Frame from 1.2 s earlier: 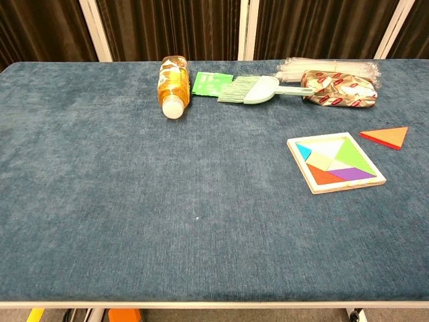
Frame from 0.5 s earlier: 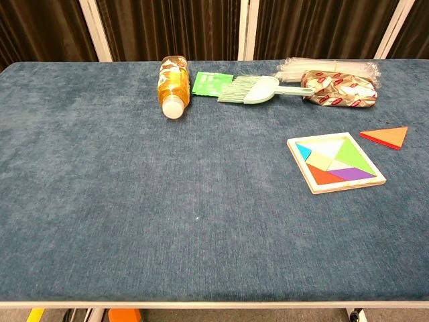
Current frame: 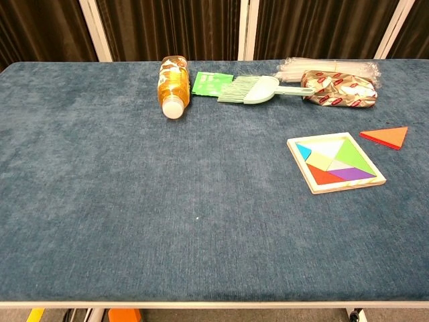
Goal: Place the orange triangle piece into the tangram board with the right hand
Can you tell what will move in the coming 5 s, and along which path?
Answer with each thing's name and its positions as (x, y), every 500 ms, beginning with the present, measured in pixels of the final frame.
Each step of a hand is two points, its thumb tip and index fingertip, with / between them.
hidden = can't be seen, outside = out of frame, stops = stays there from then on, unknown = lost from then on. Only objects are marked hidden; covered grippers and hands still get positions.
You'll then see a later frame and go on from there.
orange triangle piece: (389, 137) (389, 137) (389, 137) (390, 137) (392, 138) (382, 125) (343, 129) (330, 138) (326, 141) (325, 143) (325, 146)
right robot hand: outside (418, 150)/(383, 107) (401, 153)/(373, 119) (401, 151)/(381, 130) (400, 152)/(383, 130) (391, 140)/(373, 117) (353, 143)/(334, 121) (340, 152)/(321, 131) (336, 155)/(318, 133) (334, 157)/(317, 136) (333, 160)/(317, 137)

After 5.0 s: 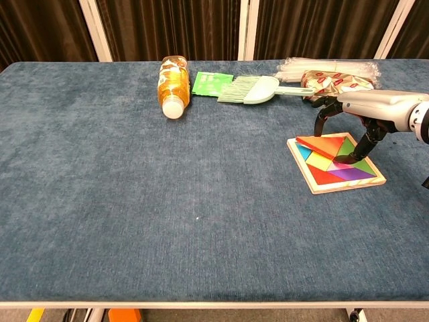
right robot hand: (333, 160)/(317, 137) (334, 158)/(318, 136) (336, 158)/(320, 136) (337, 159)/(320, 137) (343, 151)/(318, 116) (350, 142)/(321, 94) (346, 142)/(316, 94) (342, 140)/(312, 91) (333, 137)/(304, 84) (311, 145)/(282, 91) (310, 148)/(281, 95)

